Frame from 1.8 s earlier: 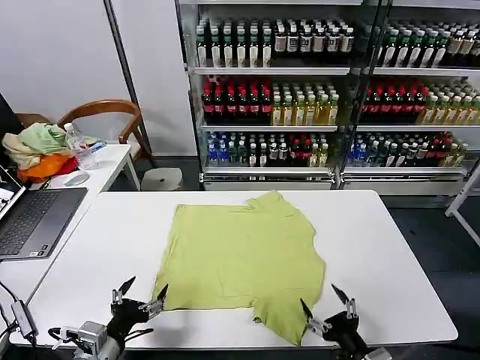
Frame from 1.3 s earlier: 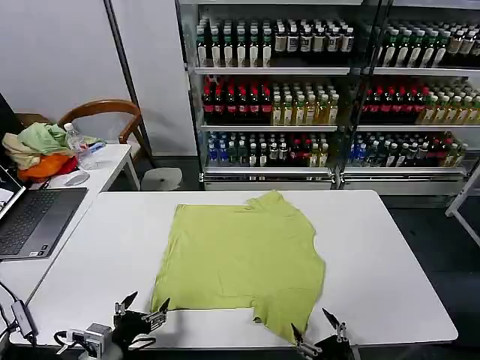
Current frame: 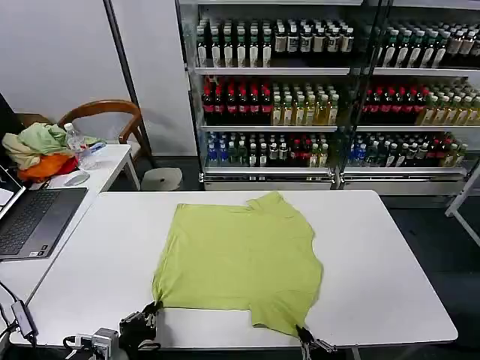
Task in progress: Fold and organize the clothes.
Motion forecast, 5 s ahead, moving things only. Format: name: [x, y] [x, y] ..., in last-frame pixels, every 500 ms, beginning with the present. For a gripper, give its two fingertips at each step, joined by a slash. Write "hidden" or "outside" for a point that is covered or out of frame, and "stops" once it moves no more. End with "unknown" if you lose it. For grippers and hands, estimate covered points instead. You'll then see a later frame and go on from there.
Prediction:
light green T-shirt: [242, 259] [242, 253] [241, 247] [241, 240] [241, 238] [241, 237] [241, 237] [241, 237] [241, 237] [241, 241] [241, 259]
robot's left gripper: [158, 302]/[160, 302] [164, 281]/[165, 282] [167, 261]/[169, 261] [167, 247]/[168, 248] [168, 243]/[170, 243] [161, 241]/[179, 242] [150, 238]/[172, 240] [154, 251]/[173, 253] [163, 259]/[165, 259] [166, 265]/[168, 265] [161, 288]/[163, 288]
robot's right gripper: [298, 327]/[298, 327] [302, 292]/[302, 292] [298, 259]/[298, 259] [297, 244]/[297, 244] [295, 240]/[295, 240] [286, 242]/[301, 235] [293, 241]/[316, 234] [311, 261]/[311, 261] [310, 269]/[310, 269] [311, 275]/[311, 275] [317, 295]/[317, 295]

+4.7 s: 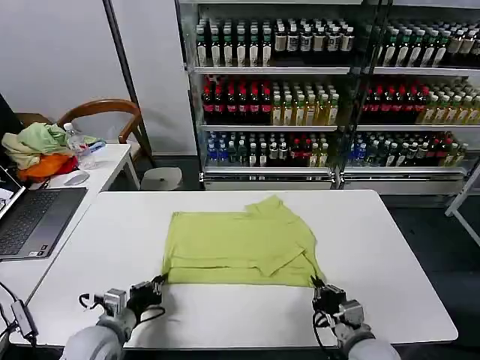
light green T-shirt: [241, 246] [241, 268] [239, 275] stops
robot's left gripper: [165, 273]/[167, 274] [157, 296]/[159, 297] [138, 305]/[165, 314] [138, 273]/[164, 281] [146, 241]/[169, 247] [154, 229]/[175, 234] [153, 231]/[174, 235] [162, 235]/[163, 235] [167, 238]/[168, 238] [164, 236]/[165, 236] [162, 242]/[163, 242]
robot's right gripper: [314, 282]/[314, 282] [319, 302]/[319, 302] [309, 310]/[336, 299] [303, 256]/[329, 249] [283, 220]/[306, 214] [272, 211]/[293, 206] [266, 216]/[286, 212] [272, 218]/[272, 218] [270, 220]/[270, 220] [274, 217]/[274, 217] [278, 231]/[278, 231]

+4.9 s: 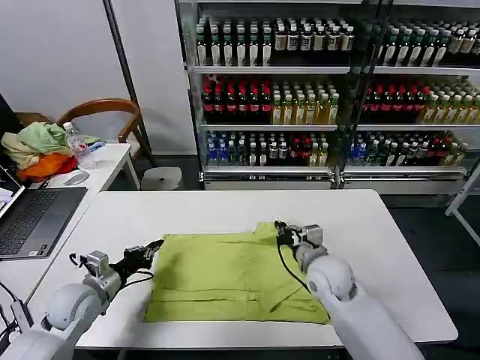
light green T-shirt: [239, 277] [238, 279] [238, 281] [238, 281] [238, 281] [238, 281] [238, 281] [238, 281] [238, 287] stops
robot's left gripper: [162, 239]/[163, 240] [154, 245]/[176, 252] [155, 242]/[176, 247] [157, 230]/[177, 234] [168, 232]/[169, 232] [171, 235]/[172, 235] [172, 234]/[173, 234] [166, 233]/[167, 233] [163, 250]/[164, 250] [160, 267]/[161, 268] [157, 271]/[158, 271]
robot's right gripper: [277, 227]/[277, 227] [278, 237]/[278, 237] [281, 237]/[281, 237] [282, 236]/[282, 236] [283, 237]/[283, 237] [283, 237]/[283, 237] [283, 236]/[283, 236] [283, 240]/[283, 240] [284, 251]/[284, 251] [287, 259]/[287, 259] [293, 259]/[293, 259]

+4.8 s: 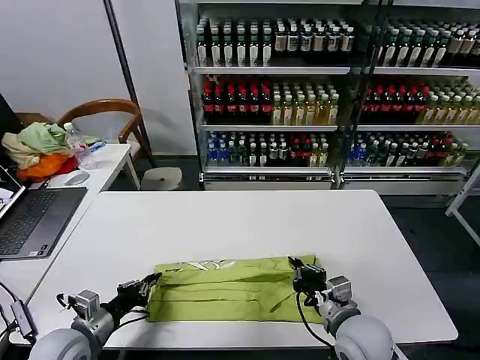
light green T-shirt: [238, 290] [238, 290] [238, 290] [238, 290] [237, 290] [237, 290] [232, 290] [209, 288] [204, 287] [217, 289] [220, 289]
robot's left gripper: [160, 272]/[161, 272] [159, 276]/[160, 276] [148, 268]/[171, 274] [144, 278]/[170, 278] [158, 283]/[159, 283] [162, 286]/[164, 286] [158, 278]/[159, 278] [107, 263]/[108, 263] [143, 253]/[144, 253] [203, 259]/[203, 259] [218, 262]/[244, 271]
robot's right gripper: [291, 259]/[291, 259] [292, 264]/[292, 264] [286, 270]/[310, 261] [300, 261]/[326, 252] [305, 262]/[332, 254] [305, 261]/[332, 253] [308, 257]/[335, 249] [305, 253]/[332, 245] [309, 253]/[336, 245] [317, 253]/[345, 245] [319, 252]/[347, 245]

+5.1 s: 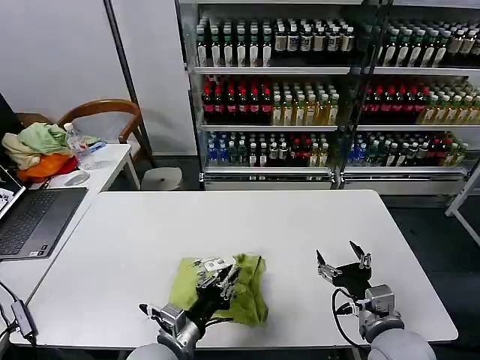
light green T-shirt: [220, 290] [220, 290] [220, 290] [220, 290] [221, 290] [182, 277] [83, 265] [135, 268] [188, 272] [217, 274] [229, 276]
robot's left gripper: [222, 264]/[247, 273] [203, 249]/[229, 256] [172, 270]/[197, 271] [180, 278]/[181, 278] [187, 280]/[188, 280] [161, 259]/[162, 259] [65, 243]/[66, 243] [126, 254]/[127, 253] [217, 259]/[218, 259] [232, 246]/[256, 244] [232, 231]/[256, 230]
robot's right gripper: [319, 251]/[347, 244] [315, 250]/[342, 242] [313, 249]/[341, 241] [314, 248]/[342, 240] [312, 249]/[339, 241] [310, 246]/[337, 237] [302, 242]/[328, 234] [306, 245]/[333, 236] [312, 243]/[339, 235] [316, 239]/[344, 231] [318, 235]/[346, 227]

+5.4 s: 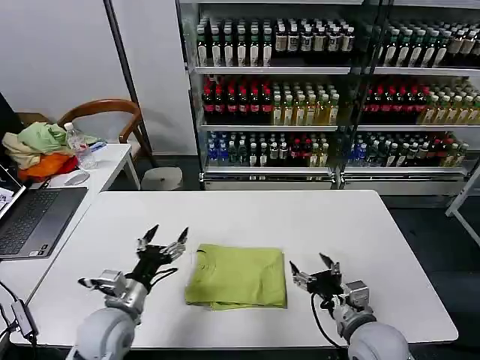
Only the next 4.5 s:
light green T-shirt: [239, 277] [239, 277] [239, 277] [237, 276] [238, 273] [249, 262] [257, 259] [259, 259] stops
robot's left gripper: [170, 223]/[195, 225] [143, 232]/[168, 234] [138, 237]/[164, 240] [137, 240]/[163, 243] [135, 242]/[161, 245] [133, 242]/[159, 245] [135, 244]/[161, 247] [135, 244]/[161, 247] [136, 240]/[162, 244] [135, 236]/[162, 240]
robot's right gripper: [295, 259]/[321, 252] [273, 278]/[296, 275] [269, 281]/[279, 280] [272, 283]/[272, 283] [271, 273]/[271, 273] [284, 251]/[284, 251] [292, 250]/[292, 250] [283, 249]/[306, 251] [290, 250]/[313, 250] [293, 227]/[318, 223]

